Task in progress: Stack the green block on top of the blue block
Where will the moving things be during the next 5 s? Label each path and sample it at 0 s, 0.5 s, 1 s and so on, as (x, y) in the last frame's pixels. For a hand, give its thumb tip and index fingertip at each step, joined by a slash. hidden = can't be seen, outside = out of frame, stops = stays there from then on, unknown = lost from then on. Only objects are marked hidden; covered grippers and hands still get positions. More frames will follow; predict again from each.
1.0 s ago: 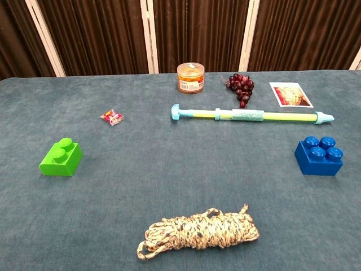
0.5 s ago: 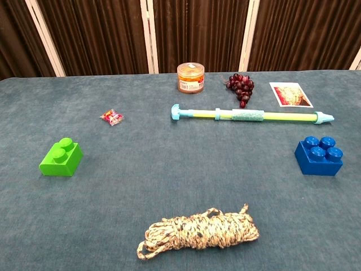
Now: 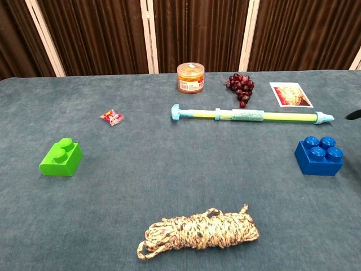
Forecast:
blue block: (319, 156) (319, 156) (292, 149) (225, 143) (177, 156) (174, 147) stops
left robot hand: outside outside outside outside outside outside outside outside outside (25, 167)/(64, 110) (46, 175)/(85, 124)
right robot hand: (360, 163)/(347, 117) (346, 169)/(327, 132) (312, 160)/(291, 130) (247, 150)/(221, 122) (199, 159)/(170, 137) (194, 151)/(168, 130) (218, 140)/(180, 97) outside outside outside outside

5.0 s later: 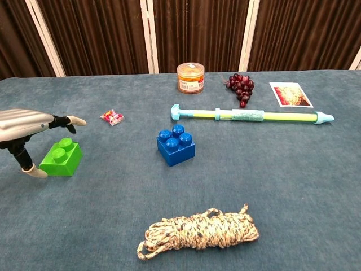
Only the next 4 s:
green block: (61, 158) (65, 151) (117, 112) (159, 112) (173, 130) (175, 135) stops
left robot hand: (46, 176)/(85, 124) (53, 168)/(80, 134) (100, 126)/(136, 98) (140, 120)/(180, 105) (154, 136)/(193, 124) (158, 141)/(196, 130) (158, 143)/(200, 131) (154, 128)/(217, 103) (129, 97)/(181, 53)

